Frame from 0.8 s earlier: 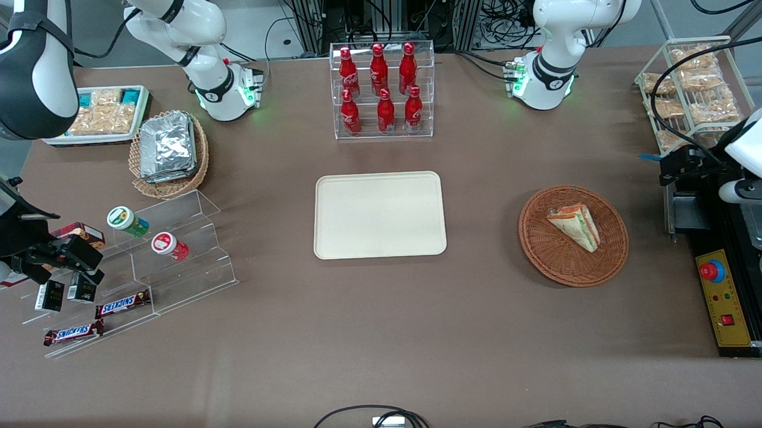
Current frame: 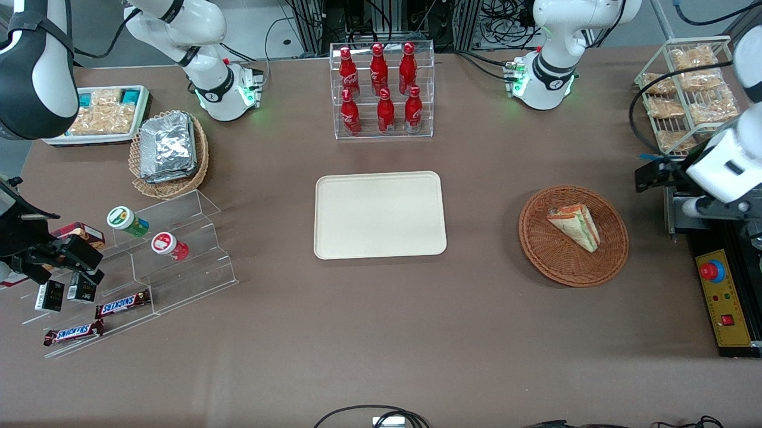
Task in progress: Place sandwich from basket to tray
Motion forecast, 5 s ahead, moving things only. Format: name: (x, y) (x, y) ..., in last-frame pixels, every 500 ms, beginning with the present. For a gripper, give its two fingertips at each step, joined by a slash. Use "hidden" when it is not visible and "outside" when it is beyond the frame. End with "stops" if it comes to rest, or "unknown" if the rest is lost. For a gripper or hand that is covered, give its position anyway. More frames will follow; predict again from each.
wrapped triangular sandwich: (576, 226) (576, 226) (576, 226) (576, 226) (576, 226) (576, 226) (579, 222) (547, 219) (508, 217) (470, 215) (438, 211)
gripper: (639, 189)/(688, 191) (606, 215)/(646, 207) (583, 220)/(615, 206) (573, 222)/(600, 206) (566, 229)/(591, 212) (567, 228)/(583, 215) (573, 222)/(580, 216) (574, 207)/(580, 204) (529, 208)/(536, 207) (468, 197)/(475, 197) (431, 195)/(437, 196)

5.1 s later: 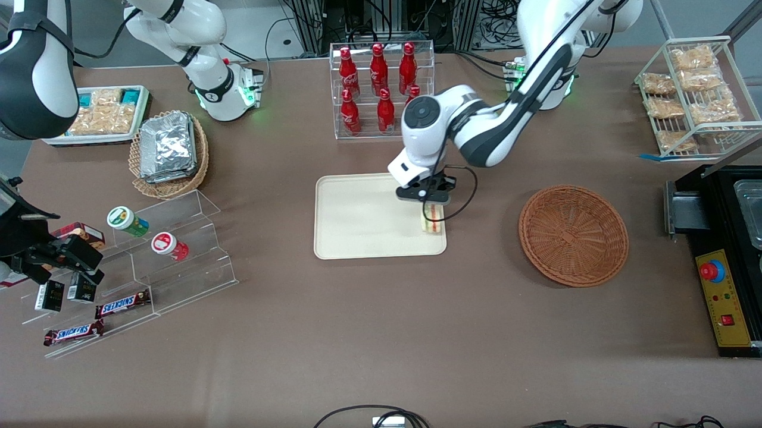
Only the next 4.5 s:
wrapped triangular sandwich: (433, 210) (419, 209) stops
gripper: (428, 196)/(434, 197) (415, 197)/(421, 198) (414, 196)/(419, 197) (411, 196)/(423, 198) (403, 201)/(428, 202) (424, 234)/(459, 226) (494, 263)/(530, 244) (541, 254)/(581, 236) (595, 236)/(638, 220) (642, 200)/(691, 191)

